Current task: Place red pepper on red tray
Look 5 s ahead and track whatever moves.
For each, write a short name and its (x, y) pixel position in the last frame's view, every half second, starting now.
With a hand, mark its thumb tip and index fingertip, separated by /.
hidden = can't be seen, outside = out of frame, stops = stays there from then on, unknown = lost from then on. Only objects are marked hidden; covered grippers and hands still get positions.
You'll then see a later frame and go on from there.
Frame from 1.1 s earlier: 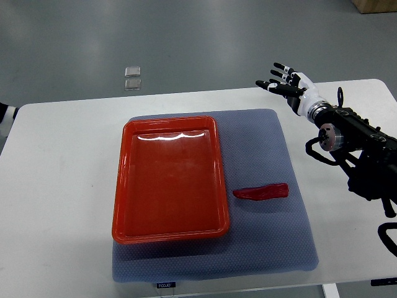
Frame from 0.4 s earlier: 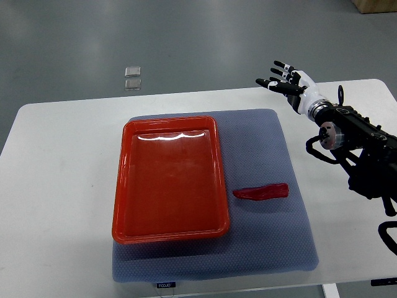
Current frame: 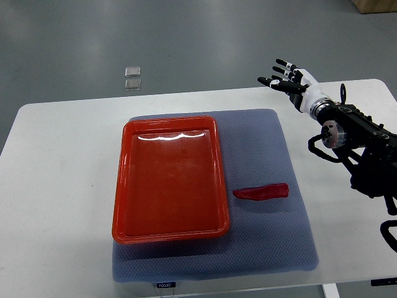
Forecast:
red pepper: (261, 192) (261, 192) (261, 192) (261, 192) (261, 192) (261, 192) (261, 192) (261, 192) (261, 192) (262, 191) (259, 179)
white and black robot hand: (258, 79)/(276, 60) (272, 73)/(290, 53) (261, 70)/(278, 45) (267, 112)/(261, 83) (274, 154)/(244, 121) (275, 174)/(242, 142) (274, 188)/(243, 157) (274, 202)/(244, 173) (272, 201)/(246, 181) (274, 202)/(252, 187) (267, 186)/(253, 175)

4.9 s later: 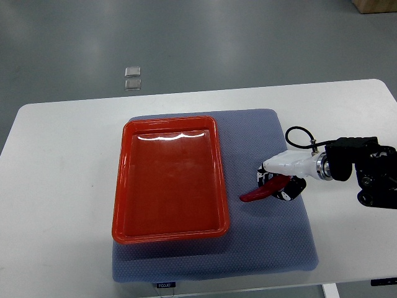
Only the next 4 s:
red pepper: (267, 189) (227, 136) (160, 149) (170, 169) stops
white and black robot hand: (275, 196)/(260, 186) (234, 144)/(222, 132) (170, 155)/(157, 143) (181, 173)/(166, 163) (199, 151)/(190, 137) (219, 120)/(219, 100) (238, 88)/(247, 63) (247, 85)/(260, 67) (249, 80)/(267, 66)

